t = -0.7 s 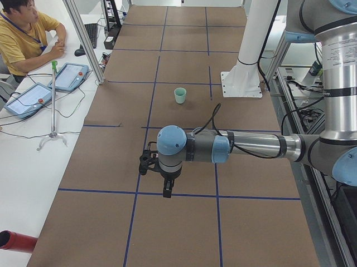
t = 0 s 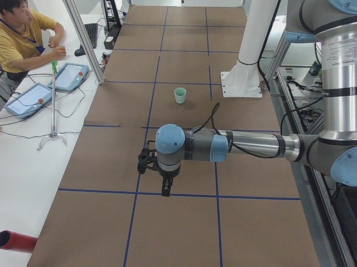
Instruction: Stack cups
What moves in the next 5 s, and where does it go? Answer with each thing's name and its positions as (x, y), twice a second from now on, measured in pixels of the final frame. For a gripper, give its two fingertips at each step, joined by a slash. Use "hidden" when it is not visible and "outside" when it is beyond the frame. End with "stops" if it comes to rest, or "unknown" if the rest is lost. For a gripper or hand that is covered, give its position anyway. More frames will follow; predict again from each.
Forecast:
light green cup: hidden hidden hidden (180, 145) (180, 145) (179, 144) (178, 137) (176, 113) (173, 90) (176, 85) (179, 90)
robot gripper: (166, 196)/(167, 191) (168, 182)/(169, 177) (171, 168)/(172, 163) (173, 155)/(175, 150) (176, 153)/(176, 148) (178, 151)/(178, 146) (179, 142)/(179, 138) (178, 118)/(178, 114) (177, 93)/(176, 90) (181, 88)/(179, 85) (182, 90)/(180, 87)

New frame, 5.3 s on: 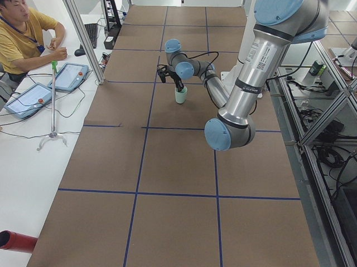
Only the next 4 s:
robot gripper: (181, 92)/(180, 89) (174, 112)/(172, 109) (166, 132)/(165, 129) (162, 153)/(161, 150) (167, 175)/(167, 171) (171, 197)/(173, 192) (172, 201)/(174, 195) stops

